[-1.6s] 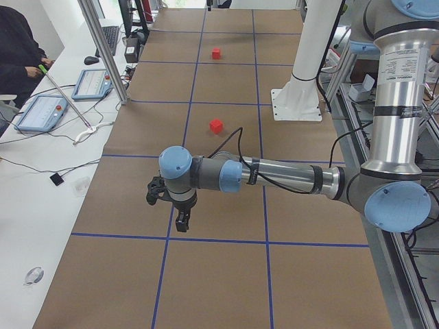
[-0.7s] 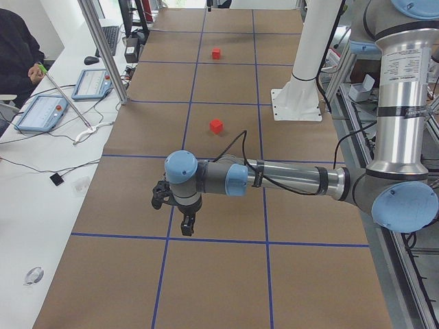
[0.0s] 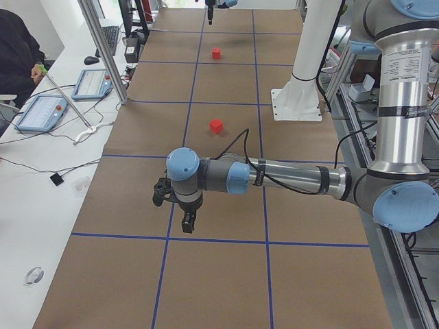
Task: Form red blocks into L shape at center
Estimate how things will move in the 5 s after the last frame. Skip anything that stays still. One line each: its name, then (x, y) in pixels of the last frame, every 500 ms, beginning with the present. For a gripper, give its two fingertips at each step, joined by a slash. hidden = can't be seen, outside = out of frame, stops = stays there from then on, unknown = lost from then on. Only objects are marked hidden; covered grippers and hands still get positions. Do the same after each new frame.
red cube: (216, 53) (216, 53) (216, 53) (216, 53) (216, 53) (216, 53) (215, 58) (213, 65) (215, 74) (223, 84) (230, 95)
robot's left gripper: (191, 229)/(197, 205) (191, 227)/(197, 204) (191, 226)/(197, 203) (191, 226)/(197, 203) (190, 226)/(197, 202) (191, 224)/(197, 201) (190, 221)/(196, 198) (187, 217)/(195, 195) (186, 212)/(195, 191) stops
robot's right gripper: (211, 24)/(212, 19) (212, 36)/(213, 30) (216, 47)/(216, 41) (217, 53)/(218, 46) (216, 55)/(217, 48) (217, 56)/(217, 49) (215, 56)/(216, 52) (210, 63)/(211, 60) (217, 78)/(219, 75) (228, 90)/(230, 85) (232, 97)/(233, 92)

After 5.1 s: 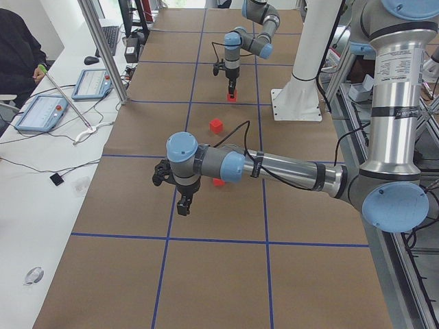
robot's left gripper: (187, 212)/(195, 191) (187, 212)/(195, 191) (187, 211)/(195, 190) (187, 211)/(195, 190) (186, 211)/(195, 190) (186, 211)/(195, 190) (186, 211)/(195, 190) (186, 210)/(195, 189) (184, 190)/(189, 170) (199, 142)/(195, 127) (215, 123)/(206, 112)
robot's right gripper: (232, 98)/(233, 93) (233, 102)/(234, 96) (234, 102)/(235, 97) (234, 103)/(235, 97) (234, 104)/(234, 98) (234, 104)/(234, 98) (234, 104)/(234, 98) (234, 105)/(234, 95) (233, 97)/(233, 87) (219, 73)/(222, 65) (211, 62)/(214, 54)

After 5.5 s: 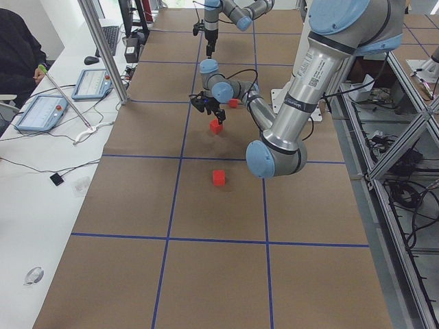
red cube: (216, 126) (216, 126) (216, 126) (216, 126) (214, 114) (213, 102) (213, 95) (216, 96) (220, 97) stops
robot's left gripper: (220, 124)/(210, 115) (221, 126)/(212, 118) (221, 128)/(212, 120) (221, 130)/(213, 123) (216, 116)/(212, 110) (209, 99)/(209, 93) (214, 100)/(215, 94) (219, 101)/(220, 96) (221, 101)/(222, 95) stops

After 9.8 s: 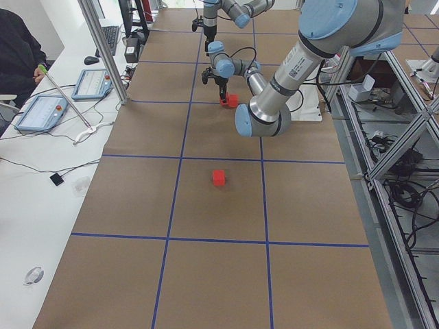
robot's left gripper: (225, 103)/(226, 97) (225, 103)/(226, 97) (225, 103)/(226, 97) (225, 103)/(226, 97) (225, 103)/(226, 97) (225, 104)/(226, 96) (224, 100)/(225, 90) (221, 108)/(222, 96) (217, 143)/(219, 129) (213, 171)/(213, 156) (212, 181)/(211, 165)

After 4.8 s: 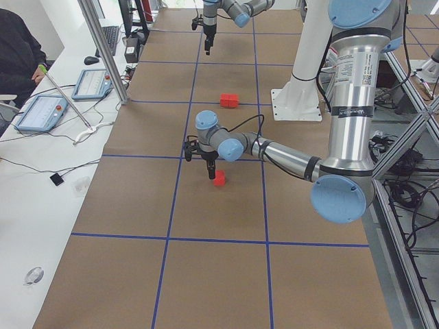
red cube: (219, 178) (219, 178) (219, 178) (218, 176) (217, 171) (216, 165) (214, 151) (213, 120) (213, 110) (213, 108) (214, 105)
robot's left gripper: (212, 178)/(211, 163) (212, 184)/(211, 168) (218, 183)/(217, 168) (218, 183)/(218, 169) (218, 185)/(218, 171) (218, 182)/(218, 173) (210, 152)/(208, 144) (214, 121)/(208, 116) (218, 112)/(210, 109) (219, 110)/(211, 108) (219, 109)/(211, 108)
robot's right gripper: (208, 55)/(211, 47) (208, 55)/(211, 47) (208, 55)/(211, 47) (208, 56)/(211, 47) (208, 55)/(211, 47) (208, 55)/(211, 47) (207, 54)/(211, 46) (206, 50)/(210, 42) (206, 48)/(210, 40) (206, 45)/(210, 38) (207, 42)/(211, 34)

